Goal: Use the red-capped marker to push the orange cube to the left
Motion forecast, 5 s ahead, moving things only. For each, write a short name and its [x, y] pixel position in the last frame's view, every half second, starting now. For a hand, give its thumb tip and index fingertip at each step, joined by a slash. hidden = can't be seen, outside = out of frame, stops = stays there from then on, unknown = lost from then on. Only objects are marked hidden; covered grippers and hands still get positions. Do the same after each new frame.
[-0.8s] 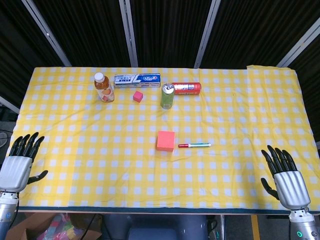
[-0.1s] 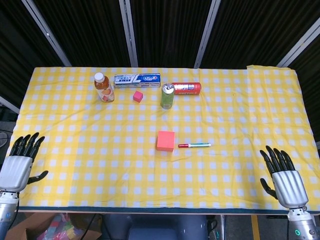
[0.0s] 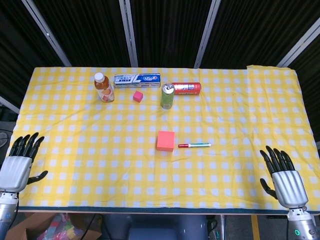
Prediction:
orange cube: [166, 141] [166, 141] [166, 141] [166, 141] [166, 141] [166, 141] [166, 141] [166, 141] [163, 141] [153, 142] [150, 142]
red-capped marker: [194, 145] [194, 145] [194, 145] [194, 145] [194, 145] [192, 145] [191, 144] [193, 140] [188, 142] [177, 144] [181, 142]
left robot hand: [47, 171]/[43, 137] [48, 171]/[45, 137] [49, 171]/[45, 136] [50, 172]/[46, 137] [50, 172]/[46, 137] [50, 172]/[46, 137] [50, 172]/[46, 137] [50, 172]/[46, 137] [51, 173]/[47, 137] [52, 173]/[49, 138] [53, 174]/[50, 139]
right robot hand: [261, 179]/[261, 151] [242, 170]/[239, 150] [210, 154]/[206, 137] [199, 149]/[197, 135] [195, 148]/[193, 134] [193, 147]/[192, 138] [192, 145]/[193, 140] [194, 142]/[194, 137] [189, 144]/[190, 139] [178, 145]/[178, 140] [182, 144]/[182, 139]

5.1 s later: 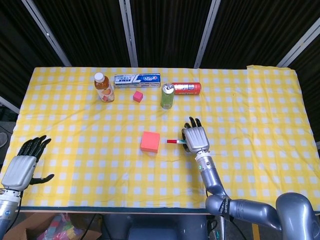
orange cube: [150, 142] [150, 142] [137, 143] [136, 143] [136, 143] [131, 143] [124, 144] stops
red-capped marker: [183, 142] [174, 143] [163, 145] [170, 144] [169, 143] [158, 144] [148, 145] [157, 143] [184, 142] [201, 142] [199, 142]
left robot hand: [54, 175]/[50, 139] [54, 175]/[51, 139] [55, 176]/[52, 140] [55, 176]/[52, 140] [55, 176]/[53, 140] [56, 176]/[54, 140] stops
right robot hand: [184, 143]/[184, 139] [175, 145]/[175, 140] [164, 146]/[164, 141] [172, 146]/[171, 141] [170, 145]/[170, 140] [159, 146]/[159, 141] [150, 147]/[150, 142] [159, 145]/[158, 140] [186, 144]/[186, 139] [202, 144]/[202, 138] [207, 144]/[204, 130]

